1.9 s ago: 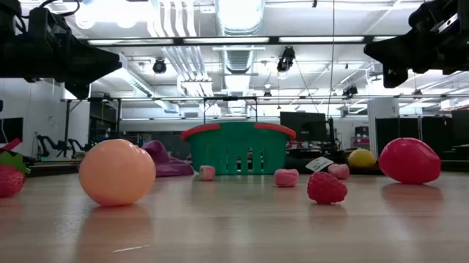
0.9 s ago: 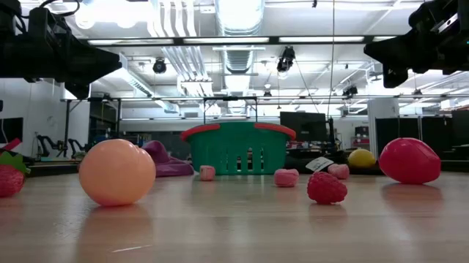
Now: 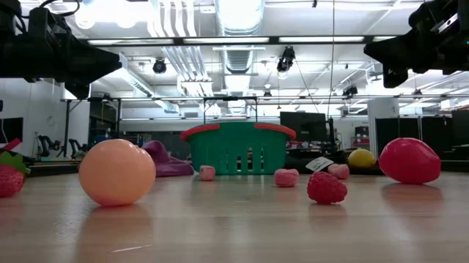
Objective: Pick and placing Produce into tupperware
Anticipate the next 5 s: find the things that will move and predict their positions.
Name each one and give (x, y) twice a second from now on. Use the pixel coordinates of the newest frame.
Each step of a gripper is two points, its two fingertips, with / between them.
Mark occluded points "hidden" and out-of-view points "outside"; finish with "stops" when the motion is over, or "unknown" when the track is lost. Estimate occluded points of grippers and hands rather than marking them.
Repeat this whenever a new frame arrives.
robot's left gripper: (117, 67)/(115, 62) (117, 67)/(115, 62) (117, 66)/(115, 61) (117, 66)/(115, 61) (117, 70)/(117, 70) (120, 80)/(119, 78) (121, 83)/(120, 81) (121, 83)/(120, 81) (121, 84)/(120, 82) (121, 86)/(121, 84) (122, 88)/(121, 87)
robot's right gripper: (363, 51)/(363, 51) (363, 51)/(363, 51) (363, 51)/(363, 51) (363, 47)/(363, 47) (359, 51)/(359, 51) (353, 23)/(348, 37) (322, 35)/(330, 41) (339, 62)/(352, 66) (350, 103)/(369, 102) (349, 138)/(368, 138) (345, 153)/(364, 154)

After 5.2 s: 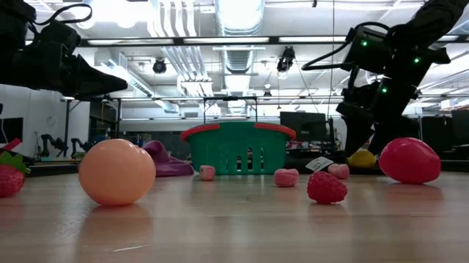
yellow lemon: (361, 159) (363, 159) (356, 159) (354, 160) (355, 160) (350, 156) (332, 136) (314, 94) (309, 75) (300, 77) (285, 77)
robot's right gripper: (348, 156)/(367, 157) (351, 166)/(369, 166) (341, 166)/(359, 166) (342, 164)/(358, 164) (345, 164)/(358, 164) (341, 161)/(353, 161) (320, 138)/(331, 141) (305, 90)/(314, 96) (301, 74)/(309, 81) (296, 74)/(303, 81) (277, 73)/(284, 78)

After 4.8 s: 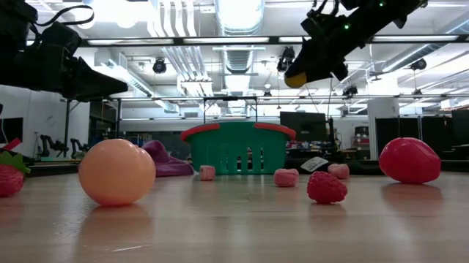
yellow lemon: (295, 78) (269, 75) (253, 86) (255, 98) (263, 105) (265, 107) (264, 108) (262, 113) (259, 131) (259, 141) (258, 140)
robot's right gripper: (286, 77)/(293, 83) (260, 70)/(267, 74) (244, 89)/(252, 90) (251, 104)/(259, 104) (259, 109)/(267, 109) (259, 110)/(267, 110) (257, 112)/(266, 112) (257, 113)/(265, 112) (252, 130)/(260, 129) (255, 137)/(263, 135) (249, 135)/(257, 134)

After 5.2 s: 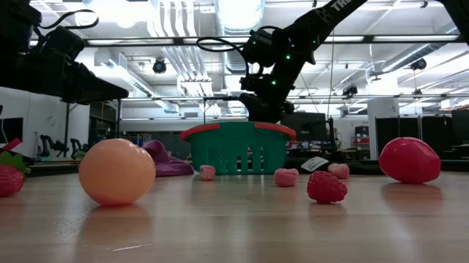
yellow lemon: (256, 138) (253, 143) (249, 150) (250, 147) (255, 147) (256, 154) (256, 161) (265, 161) (260, 161) (255, 161) (265, 161)
robot's right gripper: (250, 135)/(257, 134) (249, 136)/(257, 135) (249, 145)/(256, 143) (243, 134)/(251, 133) (255, 139)/(263, 137) (254, 139)/(264, 136) (255, 94)/(264, 95) (300, 32)/(306, 42) (345, 12)/(344, 28) outside/(374, 15) outside/(401, 2)

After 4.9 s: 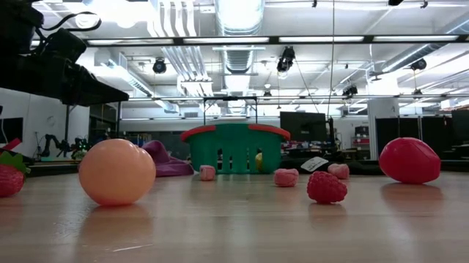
yellow lemon: (265, 161) (263, 161) (255, 161) (263, 161) (263, 161) (257, 161) (261, 161) (256, 161) (260, 161) (262, 161) (257, 161)
robot's right gripper: outside/(395, 4) outside/(420, 14) (457, 23)/(451, 41) (451, 81)/(457, 89) (420, 98)/(430, 108) (415, 100)/(432, 117) (409, 98)/(430, 119) (404, 109)/(430, 127) (396, 138)/(424, 148) (395, 169)/(429, 172) (383, 163)/(417, 167)

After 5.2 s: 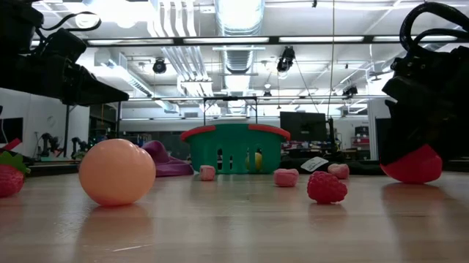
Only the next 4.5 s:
large smooth red fruit: (411, 161) (412, 161) (412, 161) (409, 155) (398, 133) (373, 94) (339, 55) (310, 45) (289, 49) (270, 62)
robot's right gripper: (382, 162)/(416, 167) (388, 165)/(416, 168) (390, 166)/(415, 169) (389, 162)/(412, 165) (374, 139)/(395, 145) (351, 94)/(369, 102) (321, 60)/(334, 61) (295, 50)/(305, 48) (278, 57)/(285, 52) (259, 69)/(265, 65)

